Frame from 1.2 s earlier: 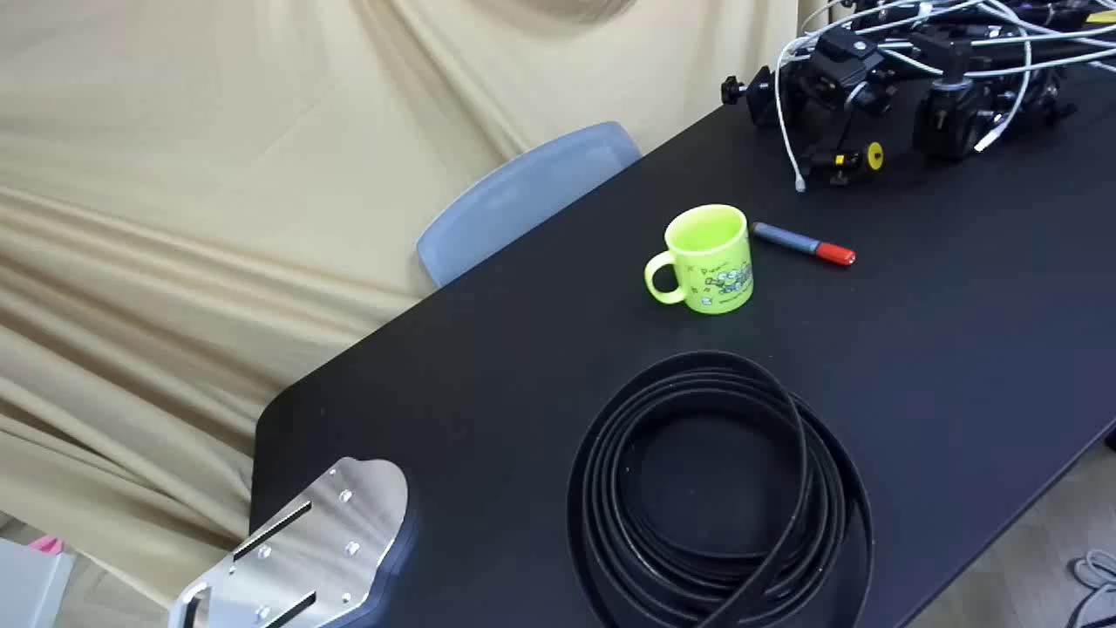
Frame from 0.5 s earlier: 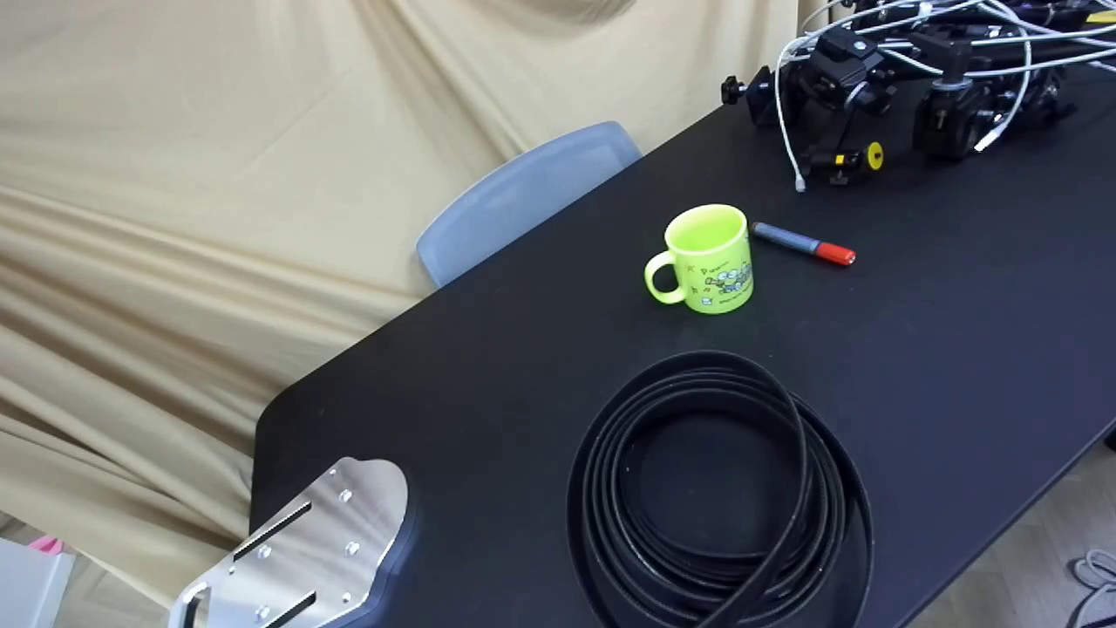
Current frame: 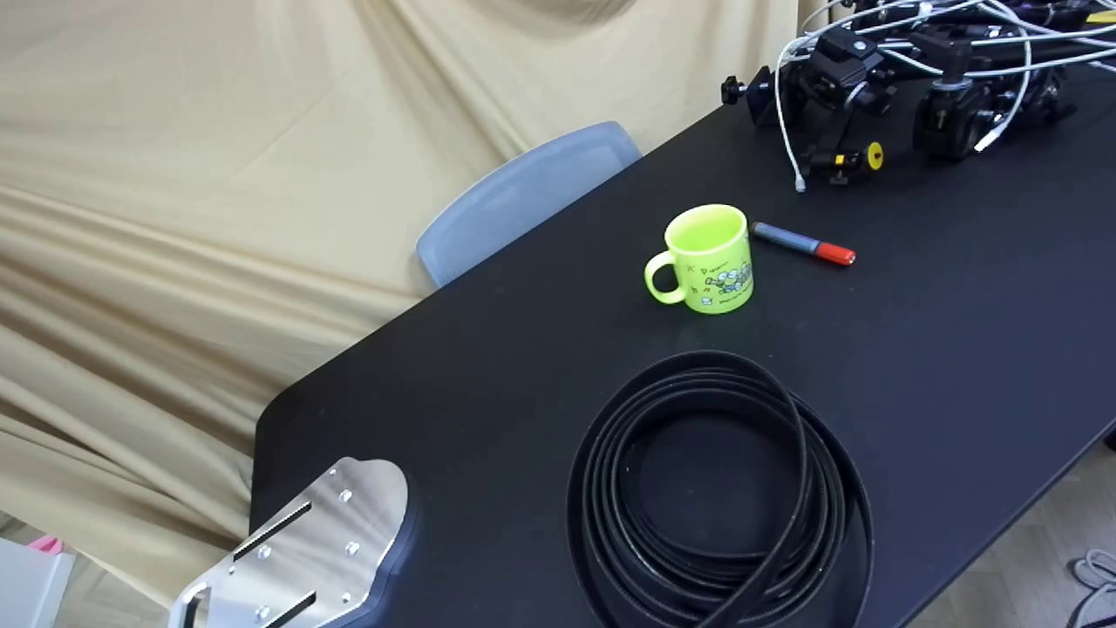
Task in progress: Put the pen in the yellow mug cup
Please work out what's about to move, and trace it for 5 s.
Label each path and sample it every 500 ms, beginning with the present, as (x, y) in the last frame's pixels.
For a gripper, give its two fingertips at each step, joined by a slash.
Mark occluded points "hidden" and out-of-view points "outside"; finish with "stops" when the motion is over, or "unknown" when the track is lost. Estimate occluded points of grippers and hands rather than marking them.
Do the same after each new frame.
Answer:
gripper: outside outside outside outside/(872, 24) (925, 39)/(866, 94) (884, 110)/(839, 164) (845, 164)/(808, 215) (842, 194)/(807, 244) (848, 208)/(812, 257) (850, 218)/(817, 262) (837, 236)/(823, 255)

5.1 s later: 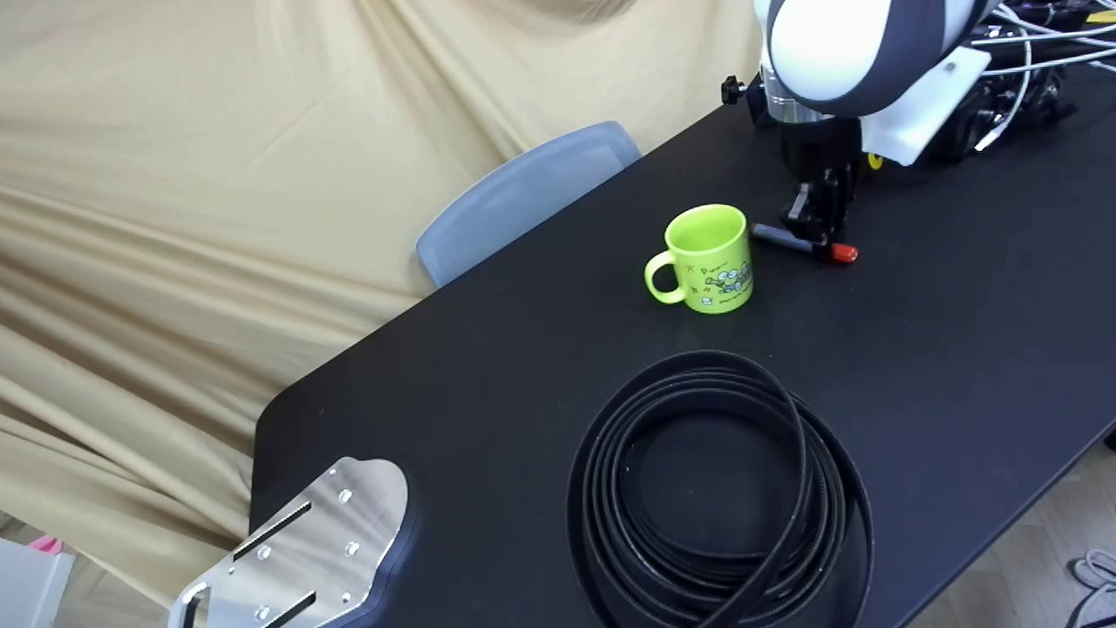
grey pen with red cap: (806, 242) (804, 235) (806, 194) (832, 134) (816, 105) (812, 128) (805, 146) (794, 157) (780, 170) (762, 185) (743, 197)
gripper: (834, 240)/(825, 251) (833, 234)/(825, 244) (839, 187)/(830, 198) (871, 115)/(862, 128) (850, 82)/(842, 93) (821, 107)/(814, 117) (858, 127)/(852, 136) (844, 127)/(839, 137) (803, 147)/(799, 156) (785, 161)/(781, 170) (765, 175)/(762, 183)

